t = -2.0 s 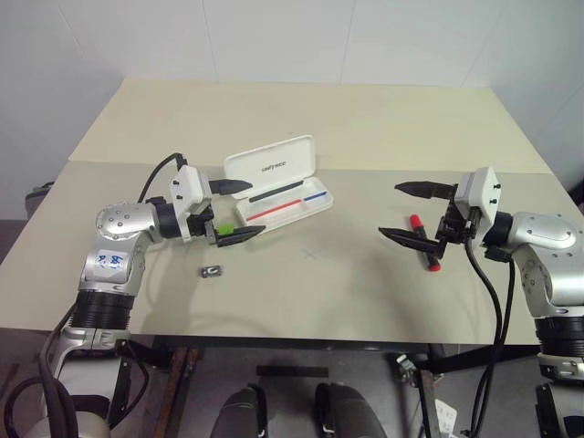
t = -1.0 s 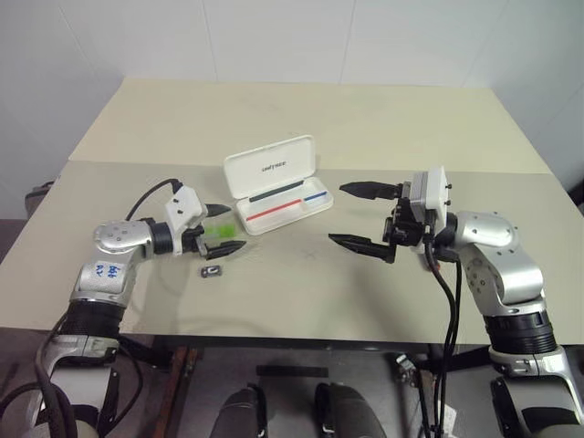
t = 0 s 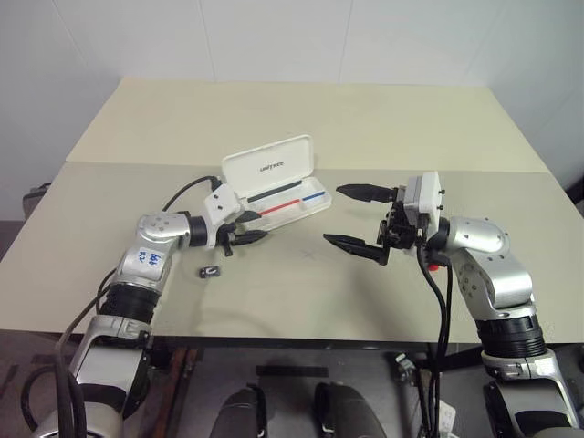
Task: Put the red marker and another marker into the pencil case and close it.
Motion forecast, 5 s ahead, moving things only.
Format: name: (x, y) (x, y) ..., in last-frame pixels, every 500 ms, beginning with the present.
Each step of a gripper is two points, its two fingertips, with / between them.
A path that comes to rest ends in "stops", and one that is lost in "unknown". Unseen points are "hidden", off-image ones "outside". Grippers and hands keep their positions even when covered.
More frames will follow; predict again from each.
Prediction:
white pencil case: (277, 184) (277, 184) (277, 184) (273, 183) (297, 200) (306, 215) (310, 226) stops
left gripper: (262, 215)/(268, 233) (266, 215)/(274, 232) (271, 222)/(277, 237) (269, 223)/(274, 229) (278, 241)/(282, 249) (284, 256)/(287, 263) (286, 264)/(287, 273) (285, 259)/(285, 279) (281, 245)/(280, 288) (274, 231)/(276, 276) (271, 223)/(277, 268)
right gripper: (336, 189)/(323, 235) (335, 185)/(321, 232) (335, 180)/(321, 227) (335, 176)/(320, 224) (344, 179)/(330, 227) (366, 191)/(353, 238) (377, 197)/(364, 243) (374, 195)/(361, 241) (370, 197)/(356, 243) (380, 209)/(363, 246) (401, 220)/(376, 247)

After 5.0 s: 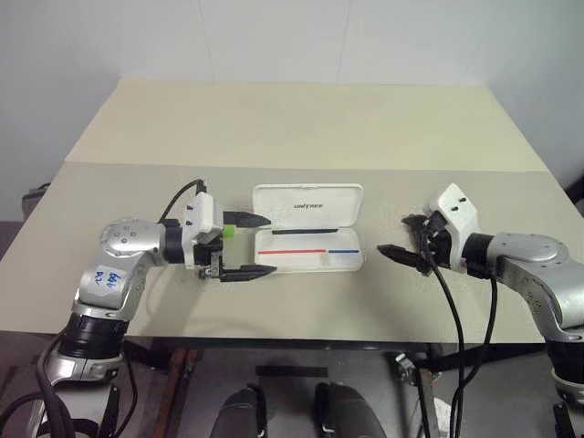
red and black marker: (423, 243) (423, 243) (423, 243) (417, 243) (407, 219) (395, 199) (335, 235) (304, 239) (298, 238) stops
left gripper: (271, 223)/(277, 268) (276, 216)/(283, 262) (272, 205)/(280, 253) (270, 205)/(279, 254) (264, 208)/(272, 258) (258, 209)/(265, 258) (244, 214)/(251, 263) (238, 215)/(247, 263) (239, 213)/(249, 262) (241, 211)/(252, 260) (237, 218)/(249, 266)
right gripper: (401, 220)/(376, 247) (418, 224)/(392, 244) (423, 224)/(400, 246) (414, 229)/(406, 242) (406, 215)/(398, 222) (396, 193)/(387, 204) (335, 228)/(331, 242) (305, 232)/(301, 245) (299, 231)/(295, 243) (293, 216)/(292, 251) (311, 210)/(314, 254)

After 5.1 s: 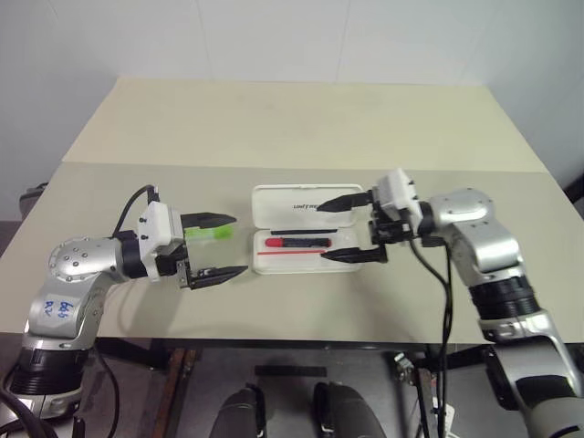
green highlighter: (200, 235) (200, 235) (200, 235) (200, 235) (201, 234) (205, 234) (205, 238) (202, 224) (220, 212) (269, 235) (295, 241)
left gripper: (236, 220)/(248, 267) (191, 215)/(212, 256) (164, 214)/(189, 248) (168, 216)/(189, 247) (187, 222)/(204, 251) (193, 223)/(207, 247) (196, 235)/(205, 248) (192, 222)/(203, 236) (210, 210)/(220, 226) (262, 230)/(266, 248) (286, 235)/(290, 252)
right gripper: (316, 209)/(320, 255) (333, 194)/(334, 243) (327, 192)/(325, 242) (327, 196)/(323, 245) (327, 193)/(321, 243) (329, 189)/(322, 240) (331, 188)/(323, 239) (334, 195)/(326, 245) (347, 208)/(338, 255) (368, 214)/(360, 264) (367, 211)/(356, 259)

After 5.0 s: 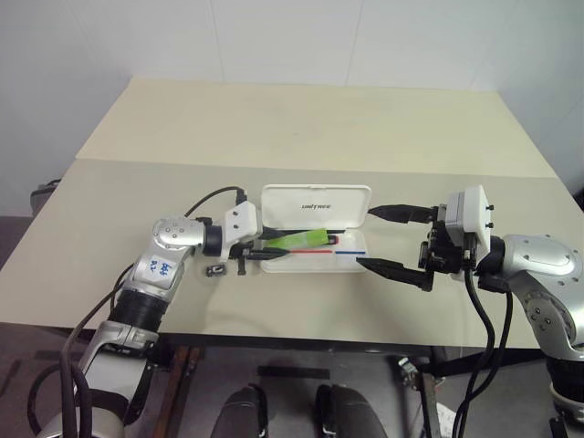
green highlighter: (295, 241) (298, 248) (296, 251) (294, 254) (295, 257) (296, 260) (295, 262) (293, 263) stops
small dark gray eraser: (215, 271) (215, 271) (215, 271) (215, 271) (215, 271) (215, 271) (214, 272) (211, 274) (208, 275) (210, 269) (214, 259)
left gripper: (286, 235)/(290, 252) (289, 241)/(294, 258) (288, 243)/(292, 261) (286, 245)/(290, 263) (279, 236)/(283, 265) (270, 225)/(275, 269) (247, 230)/(253, 274) (227, 239)/(236, 281) (207, 248)/(219, 287) (209, 249)/(219, 279) (216, 248)/(222, 266)
right gripper: (367, 211)/(356, 259) (368, 208)/(355, 255) (367, 208)/(355, 255) (367, 207)/(354, 255) (361, 208)/(349, 255) (355, 209)/(344, 256) (346, 211)/(336, 258) (339, 212)/(331, 259) (333, 212)/(326, 260) stops

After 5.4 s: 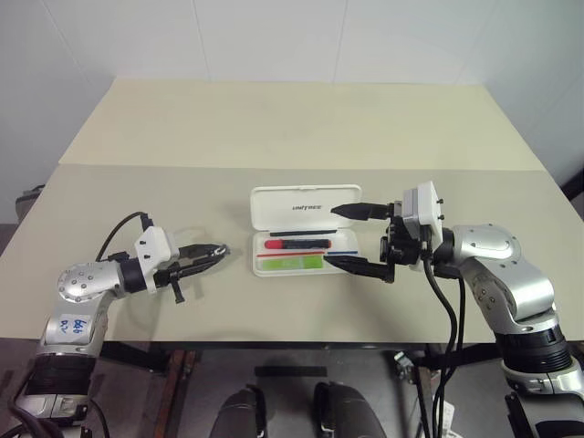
white pencil case: (306, 231) (310, 231) (317, 230) stops
red and black marker: (297, 245) (302, 244) stops
green highlighter: (291, 264) (294, 263) (298, 262) (298, 262) (298, 262) (303, 261) (303, 261) (303, 261) (303, 261) (298, 262) (298, 262)
small dark gray eraser: (218, 251) (256, 241) (303, 239) (324, 240) (345, 247) (353, 249) (360, 252) (358, 263) stops
left gripper: (222, 246)/(224, 255) (259, 236)/(261, 246) (306, 234)/(306, 245) (328, 235)/(328, 245) (348, 243)/(348, 254) (356, 245)/(356, 255) (364, 246)/(364, 258) (360, 233)/(367, 272) (339, 233)/(339, 279) (264, 206)/(273, 252) (243, 195)/(256, 239)
right gripper: (330, 210)/(323, 257) (354, 216)/(347, 262) (378, 219)/(368, 263) (376, 217)/(364, 261) (375, 222)/(364, 265) (380, 225)/(367, 268) (381, 226)/(369, 269) (381, 225)/(368, 268) (375, 224)/(362, 266) (372, 214)/(361, 257) (365, 208)/(355, 250)

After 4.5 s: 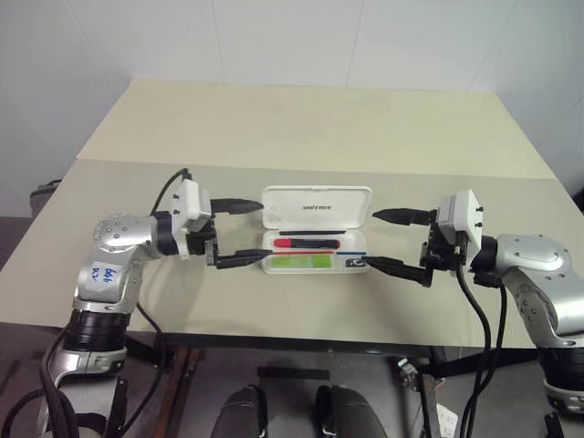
white pencil case: (316, 230) (316, 230) (316, 230) (316, 230) (316, 232) (316, 241) (317, 250) stops
left gripper: (264, 206)/(273, 252) (243, 195)/(256, 239) (239, 191)/(245, 209) (240, 185)/(241, 188) (264, 194)/(265, 197) (280, 208)/(281, 211) (289, 233)/(290, 237) (309, 250)/(309, 254) (312, 251)/(312, 255) (307, 229)/(307, 233) (248, 197)/(265, 227)
right gripper: (372, 214)/(361, 257) (365, 208)/(355, 250) (364, 205)/(354, 247) (364, 201)/(353, 243) (365, 195)/(352, 237) (366, 198)/(352, 239) (367, 198)/(352, 238) (366, 198)/(351, 239) (365, 200)/(349, 240) (363, 198)/(348, 237) (363, 193)/(348, 230)

